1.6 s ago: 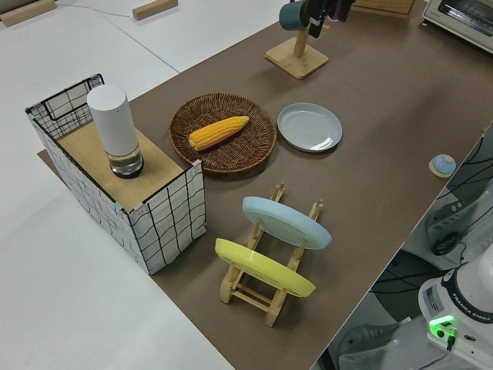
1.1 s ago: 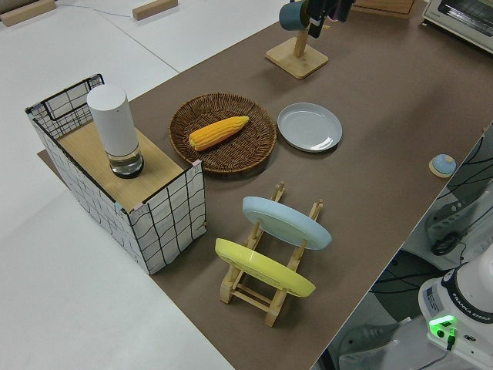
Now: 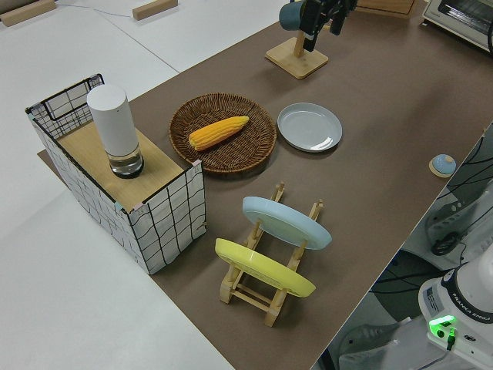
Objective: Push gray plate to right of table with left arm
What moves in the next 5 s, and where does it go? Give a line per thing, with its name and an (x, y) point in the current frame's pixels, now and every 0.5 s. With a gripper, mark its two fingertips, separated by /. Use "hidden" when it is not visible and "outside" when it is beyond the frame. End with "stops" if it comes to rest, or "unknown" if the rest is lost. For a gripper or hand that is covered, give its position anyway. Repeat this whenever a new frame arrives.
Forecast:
gray plate: (310, 127) (310, 127) (310, 127) (310, 127) (310, 127) (310, 127) (310, 127) (310, 127) (310, 127) (322, 121) (336, 114)
black robot gripper: (308, 50)/(335, 33) (300, 79)/(317, 68) (292, 108)/(299, 104) (289, 129)/(292, 127) (288, 144)/(291, 143) (288, 152)/(291, 150) (289, 159)/(292, 158) (292, 158)/(295, 157) (297, 151)/(300, 150) (308, 143)/(311, 141) (321, 135)/(324, 133)

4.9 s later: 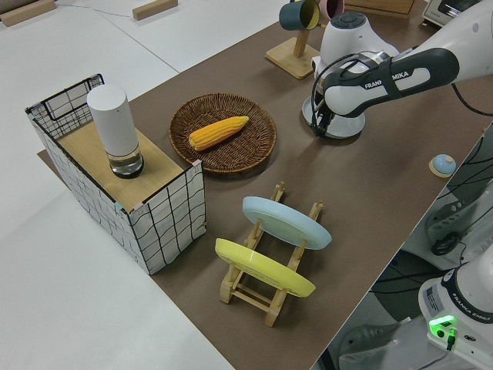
gray plate: (334, 115) (350, 107) (367, 99) (383, 92) (392, 85) (402, 77) (407, 74) stops
black robot gripper: (318, 136)/(321, 134) (336, 128)/(339, 126) (354, 120)/(358, 119) (371, 112)/(374, 111) (382, 104)/(385, 102) (393, 95)/(396, 93) (397, 90)/(400, 88) (395, 88)/(398, 86) (393, 86)/(396, 84) (369, 87)/(372, 85) (340, 88)/(344, 87)

